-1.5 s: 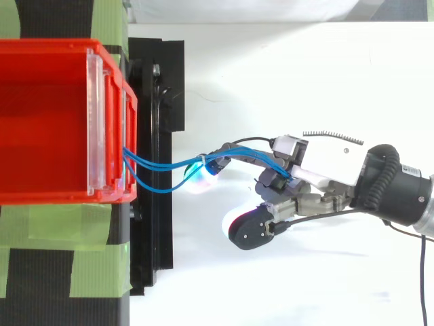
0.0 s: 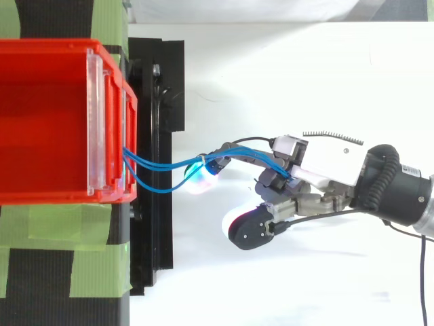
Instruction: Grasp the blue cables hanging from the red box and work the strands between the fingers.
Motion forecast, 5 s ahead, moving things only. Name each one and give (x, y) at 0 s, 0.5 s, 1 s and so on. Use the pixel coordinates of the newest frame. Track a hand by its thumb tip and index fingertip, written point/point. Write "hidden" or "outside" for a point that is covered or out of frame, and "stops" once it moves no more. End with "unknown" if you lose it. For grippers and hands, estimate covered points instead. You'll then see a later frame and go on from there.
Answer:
blue cable bundle: (205, 162) (209, 155) (213, 149) (218, 145) (221, 145) (223, 143) (224, 141) (225, 145) (227, 157) (229, 166) (231, 180)
robot hand with glowing fingertips: (230, 229)/(193, 185) (240, 220)/(201, 169) (251, 210)/(208, 154) (258, 194)/(213, 144) (267, 185)/(208, 139) (264, 183)/(203, 138) (258, 183)/(199, 137) (250, 188)/(197, 143) (241, 199)/(199, 158) (235, 209)/(208, 170) (225, 208)/(220, 184)

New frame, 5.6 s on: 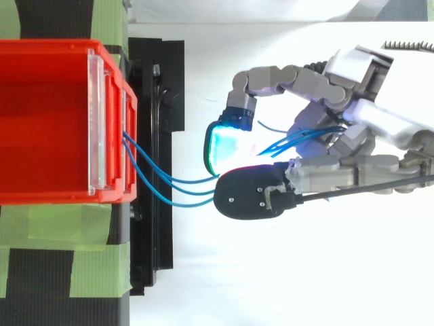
blue cable bundle: (231, 173) (231, 174) (231, 168) (231, 166) (231, 164) (231, 168) (231, 159) (232, 159) (233, 165) (236, 175) (233, 153)
robot hand with glowing fingertips: (217, 193)/(220, 173) (216, 195)/(217, 176) (214, 186)/(214, 170) (214, 185)/(216, 167) (213, 181)/(216, 165) (214, 187)/(213, 172) (215, 173)/(198, 162) (215, 176)/(205, 161) (219, 184)/(214, 167) (224, 196)/(224, 177) (214, 166)/(211, 160)

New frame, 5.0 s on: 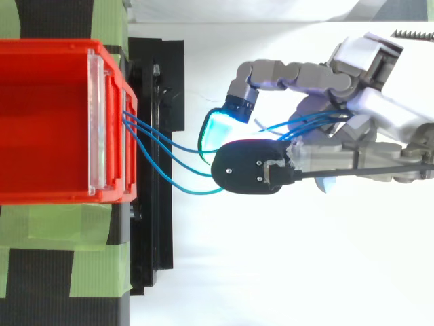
blue cable bundle: (233, 153) (234, 158) (233, 154) (232, 152) (232, 158) (234, 169) (236, 177) (236, 173) (236, 184) (236, 189) (235, 188)
robot hand with glowing fingertips: (214, 166)/(211, 160) (218, 185)/(212, 153) (213, 179)/(205, 150) (209, 177)/(195, 153) (209, 187)/(192, 162) (227, 220)/(212, 184) (250, 254)/(234, 204) (256, 252)/(213, 180) (243, 227)/(226, 190) (236, 222)/(231, 196) (229, 226)/(228, 196)

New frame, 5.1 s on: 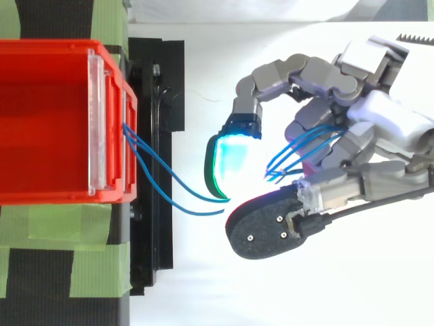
robot hand with glowing fingertips: (227, 227)/(227, 196) (231, 232)/(231, 200) (233, 232)/(232, 200) (232, 220)/(234, 200) (240, 214)/(228, 194) (243, 227)/(224, 191) (239, 240)/(227, 195) (236, 238)/(230, 201) (235, 227)/(233, 201) (232, 214)/(233, 201) (228, 210)/(231, 199)

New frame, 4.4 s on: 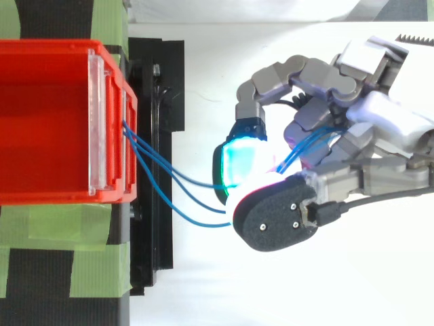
blue cable bundle: (235, 188) (234, 186) (233, 185) (232, 183) (232, 183) (232, 185) (231, 186) (231, 188) (225, 190) (211, 194) (207, 203)
robot hand with glowing fingertips: (233, 215)/(234, 201) (229, 211)/(231, 199) (225, 207)/(228, 198) (234, 198)/(222, 194) (239, 197)/(215, 188) (230, 203)/(217, 188) (224, 206)/(221, 192) (217, 210)/(226, 196) (206, 212)/(220, 198) (186, 221)/(201, 203) (181, 237)/(198, 214)

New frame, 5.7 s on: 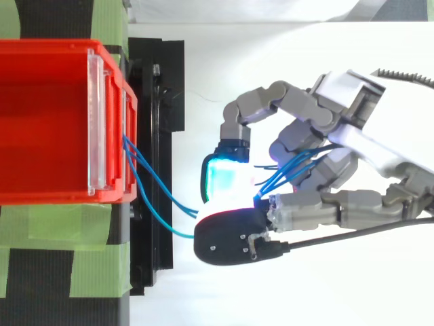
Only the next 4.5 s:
blue cable bundle: (224, 201) (226, 202) (226, 215) (225, 228) (224, 225) (218, 230) (220, 234) (213, 255) (196, 273) (195, 240)
robot hand with glowing fingertips: (197, 234)/(217, 211) (190, 244)/(211, 216) (194, 263)/(210, 235) (210, 274)/(219, 251) (202, 274)/(220, 247) (179, 293)/(210, 252) (189, 297)/(216, 257) (199, 314)/(210, 290) (191, 323)/(190, 319) (185, 307)/(193, 284)

